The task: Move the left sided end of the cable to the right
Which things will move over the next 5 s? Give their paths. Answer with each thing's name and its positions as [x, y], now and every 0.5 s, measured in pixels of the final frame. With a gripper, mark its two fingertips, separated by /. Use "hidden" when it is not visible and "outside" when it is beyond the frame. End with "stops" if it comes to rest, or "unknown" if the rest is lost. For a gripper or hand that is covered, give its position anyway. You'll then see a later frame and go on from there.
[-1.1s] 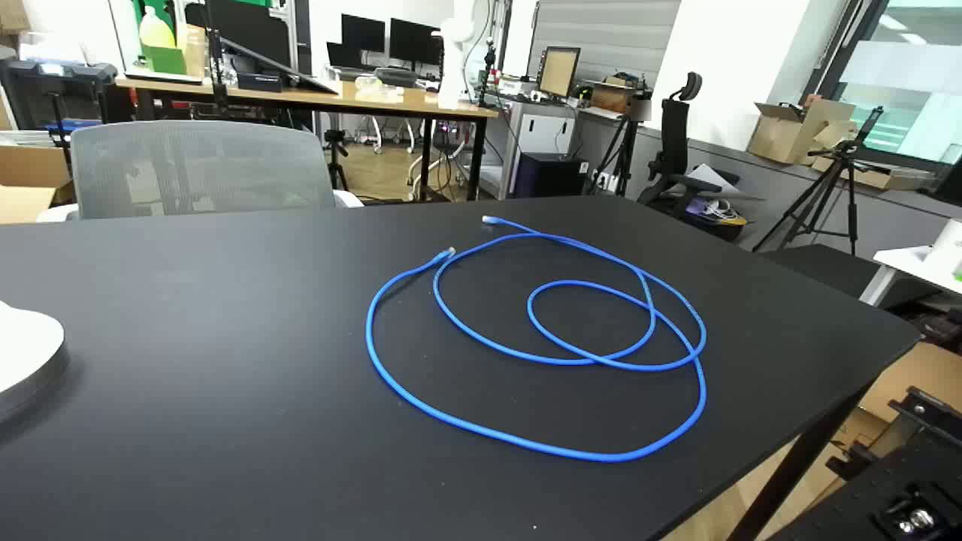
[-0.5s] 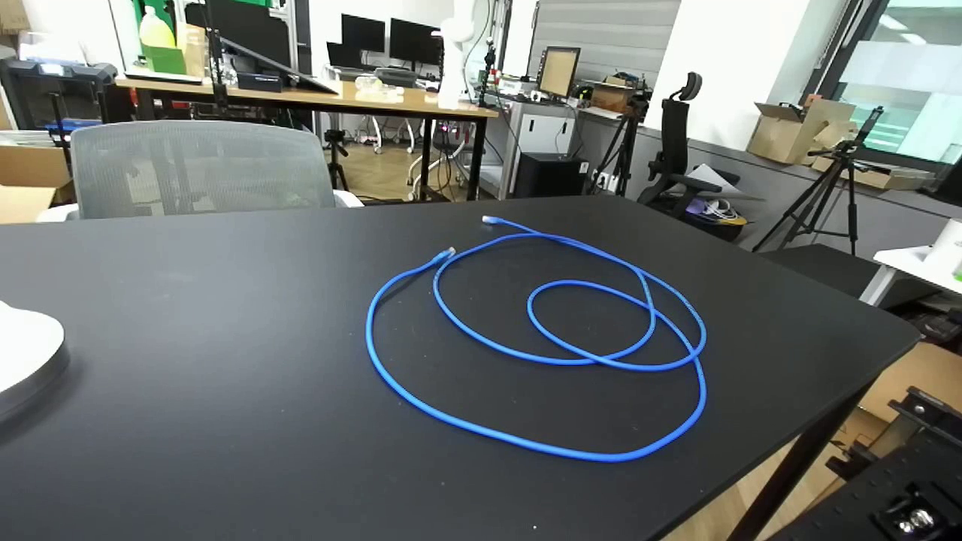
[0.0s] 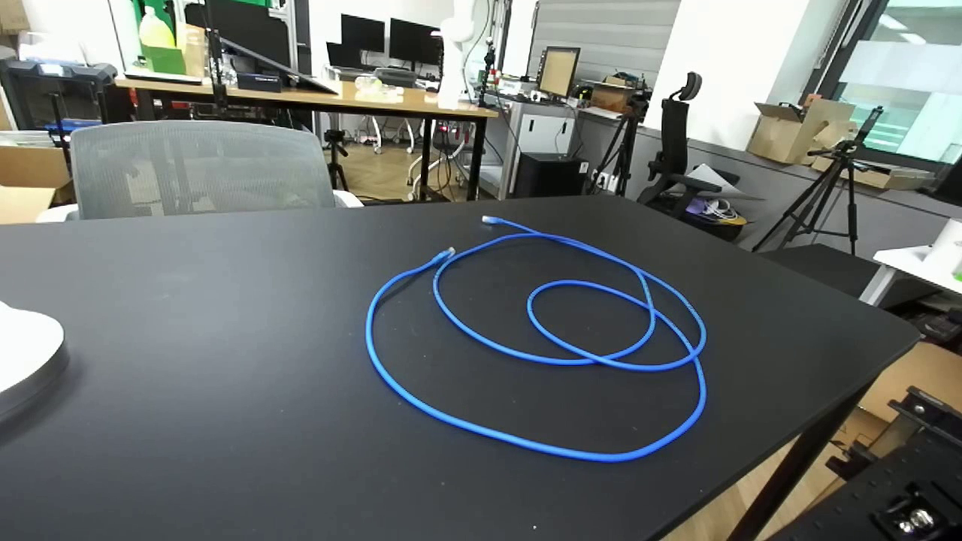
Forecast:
blue ethernet cable: [550, 341] [550, 341] [550, 341] [550, 341] [550, 341] [550, 341] [550, 341] [550, 341] [550, 341] [552, 338] [560, 322]
black two-finger gripper: outside [546, 99]/[604, 104] [519, 151]/[578, 154] [504, 175]/[570, 178] [446, 226]/[525, 230] [395, 249]/[477, 258] [414, 253]/[490, 262] [403, 264]/[469, 272] [394, 272]/[440, 277] [396, 266]/[422, 269] [434, 208]/[453, 210]

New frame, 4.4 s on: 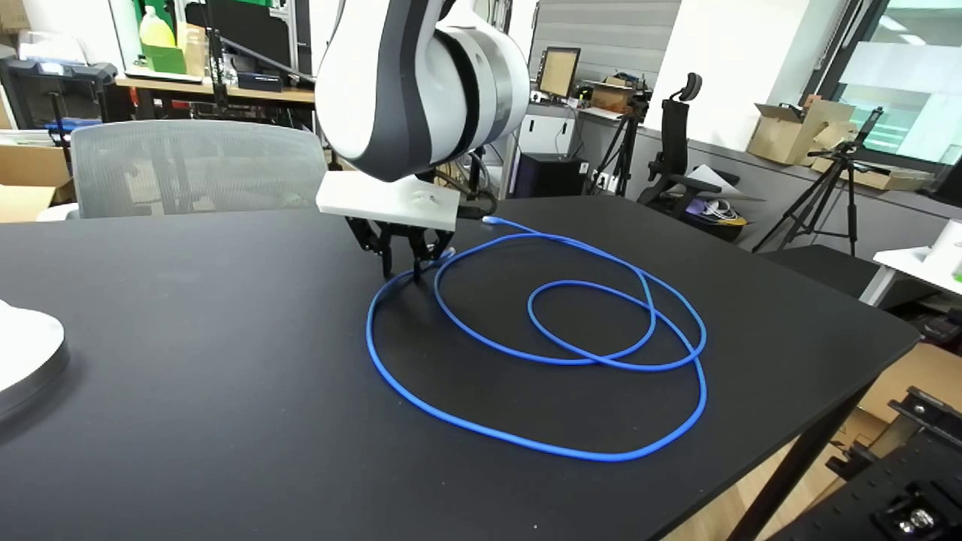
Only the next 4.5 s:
blue ethernet cable: [550, 341] [559, 325] [567, 308] [578, 300] [592, 307] [600, 314] [599, 320] stops
black two-finger gripper: [388, 278]/[416, 281] [427, 219]/[447, 222] [466, 161]/[477, 163] [518, 133]/[524, 135] [596, 167]/[602, 169] [641, 203]/[647, 206] [632, 236]/[638, 239] [606, 248]/[620, 252] [570, 222]/[609, 230] [541, 201]/[600, 212]

